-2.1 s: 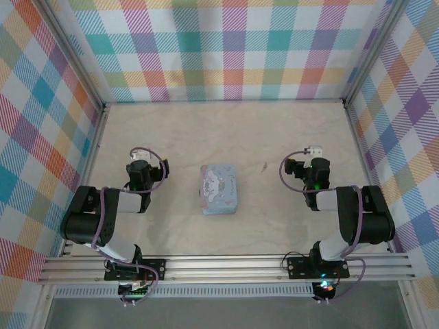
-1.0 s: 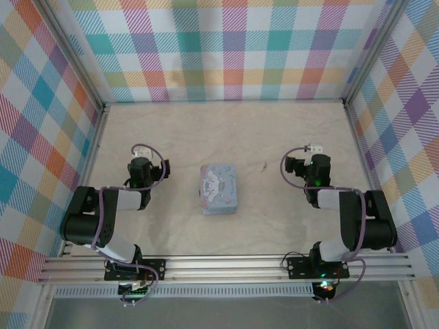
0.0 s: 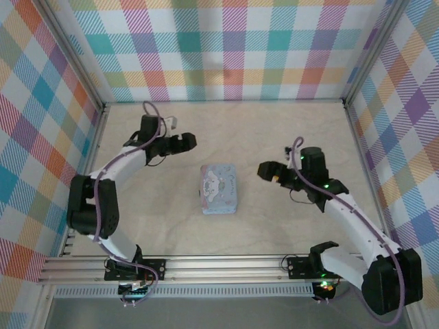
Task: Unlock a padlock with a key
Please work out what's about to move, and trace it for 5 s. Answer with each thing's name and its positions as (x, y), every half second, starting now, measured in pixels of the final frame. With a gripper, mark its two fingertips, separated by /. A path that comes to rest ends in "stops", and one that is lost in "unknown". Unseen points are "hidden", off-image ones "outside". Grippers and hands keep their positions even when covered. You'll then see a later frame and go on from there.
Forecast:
light blue cartoon tin box: (219, 189) (219, 187) (219, 185) (219, 183) (214, 180) (216, 181) (225, 177) (228, 168) stops
small blue padlock: (200, 193) (201, 193) (202, 193) (204, 194) (208, 198) (211, 199) (223, 195) (228, 186) (228, 182) stops
robot's left gripper: (180, 144)/(196, 141) (209, 154)/(222, 156) (213, 161)/(224, 163) (204, 163)/(214, 164) (192, 170)/(202, 170) (192, 175)/(200, 174) (202, 176)/(209, 174) (206, 167)/(212, 165) (203, 165)/(216, 162) (191, 163)/(208, 159) (192, 171)/(211, 164)
robot's right gripper: (258, 168)/(274, 173) (229, 216)/(243, 216) (217, 214)/(230, 213) (225, 193)/(239, 194) (227, 177)/(241, 180) (233, 181)/(244, 184) (240, 170)/(249, 173) (242, 157)/(251, 161) (242, 156)/(253, 160) (253, 157)/(266, 161) (268, 158)/(280, 162)

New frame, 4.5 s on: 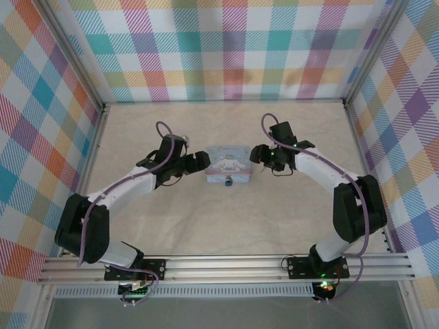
small metal keys on a ring: (264, 167) (264, 167) (264, 167) (264, 167) (265, 168) (268, 164) (260, 147) (246, 149) stops
robot's left gripper: (189, 163)/(207, 159) (194, 171)/(211, 165) (201, 172)/(217, 170) (201, 175)/(217, 172) (200, 175)/(217, 172) (199, 173)/(216, 171) (209, 152)/(224, 151) (230, 140)/(237, 145) (243, 146)/(247, 152) (245, 148)/(247, 151) (244, 150)/(245, 153)
robot's right gripper: (255, 157)/(268, 161) (268, 158)/(281, 161) (265, 161)/(275, 163) (264, 163)/(271, 164) (267, 164)/(267, 164) (270, 157)/(270, 157) (262, 140)/(262, 140) (248, 142)/(248, 142) (245, 141)/(245, 142) stops

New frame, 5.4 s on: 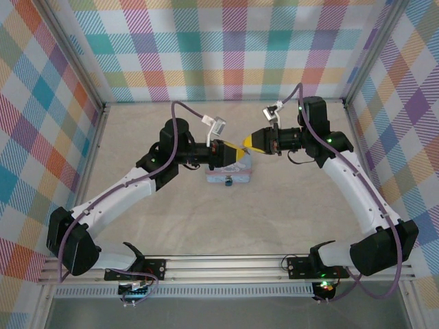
small metal keys on a ring: (246, 151) (245, 154) (246, 159) (246, 161) (246, 163) (244, 159) (243, 145) (240, 128) (236, 126) stops
robot's left gripper: (243, 151)/(244, 153) (242, 155)/(242, 155) (243, 159)/(243, 159) (244, 162)/(244, 162) (242, 161)/(243, 163) (225, 147)/(232, 151) (216, 142)/(228, 137) (217, 125)/(223, 112) (234, 121)/(237, 110) (241, 119)/(242, 114) (242, 119)/(242, 119)
robot's right gripper: (244, 142)/(244, 142) (244, 144)/(246, 146) (244, 150)/(246, 151) (242, 154)/(243, 154) (242, 156)/(242, 156) (244, 151)/(245, 151) (243, 140)/(243, 139) (241, 122)/(242, 121) (238, 121)/(239, 120) (237, 123)/(238, 122) (236, 127)/(237, 126)

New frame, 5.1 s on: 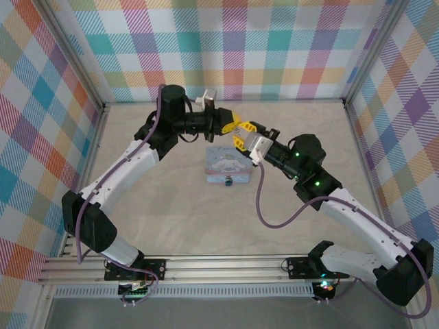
small metal keys on a ring: (236, 130) (229, 135) (220, 142) (218, 144) (220, 143) (222, 143) (222, 143) (227, 147) (235, 153) (236, 157) (235, 162)
robot's left gripper: (239, 119)/(240, 119) (219, 124)/(219, 123) (212, 132)/(213, 132) (218, 130)/(218, 130) (222, 128)/(223, 128) (223, 129)/(223, 129) (224, 128)/(224, 128) (215, 130)/(220, 128) (213, 131)/(220, 129) (235, 151)/(239, 151) (235, 155)/(238, 155)
robot's right gripper: (236, 133)/(242, 122) (242, 147)/(266, 130) (243, 142)/(255, 142) (239, 135)/(239, 138) (228, 136)/(227, 138) (225, 135)/(224, 136) (223, 136)/(223, 136) (227, 137)/(227, 137) (238, 149)/(238, 149) (236, 158)/(236, 158) (236, 159)/(236, 159)

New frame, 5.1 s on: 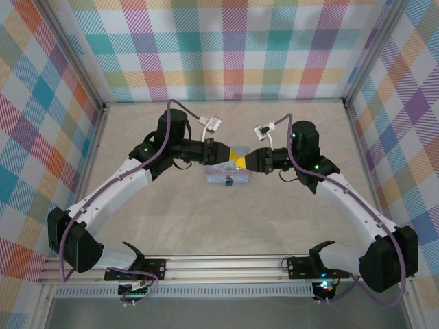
small metal keys on a ring: (235, 163) (236, 158) (237, 151) (238, 149) (238, 148) (238, 149) (237, 148) (236, 148) (236, 149) (238, 151) (241, 153)
robot's left gripper: (236, 156)/(237, 156) (234, 154)/(234, 154) (233, 143)/(233, 143) (236, 140)/(236, 140) (236, 139)/(236, 139) (235, 139)/(235, 139) (235, 139)/(235, 139) (234, 139)/(234, 138) (234, 140)/(234, 140) (231, 140)/(235, 139) (214, 141)/(228, 137)
robot's right gripper: (236, 160)/(236, 159) (243, 151)/(245, 151) (252, 143)/(256, 144) (241, 139)/(243, 139) (238, 140)/(239, 140) (238, 140)/(240, 141) (238, 141)/(240, 142) (238, 142)/(239, 142) (239, 143)/(239, 143) (240, 146)/(240, 146) (247, 147)/(247, 147)

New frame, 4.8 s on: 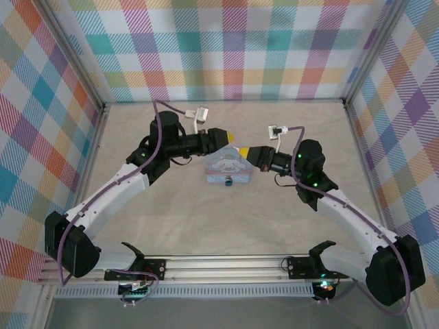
light blue cartoon tin box: (228, 164) (229, 164) (230, 164) (231, 164) (235, 165) stops
small metal keys on a ring: (238, 152) (248, 156) (258, 160) (267, 164) (265, 161) (268, 139) hidden hidden hidden hidden hidden
robot's left gripper: (227, 138)/(233, 137) (199, 148)/(218, 142) (194, 158)/(215, 152) (208, 145)/(228, 139) (212, 148)/(231, 142) (198, 157)/(217, 156) (209, 178)/(228, 182) (219, 179)/(237, 186) (226, 178)/(243, 186) (232, 181)/(247, 189) (227, 178)/(244, 186)
robot's right gripper: (243, 147)/(243, 147) (254, 147)/(255, 147) (270, 158)/(270, 158) (271, 163)/(272, 163) (270, 161)/(271, 161) (272, 139)/(273, 139) (266, 135)/(266, 136) (266, 139)/(267, 139) (265, 142)/(265, 142) (263, 146)/(264, 146) (263, 146)/(264, 146)

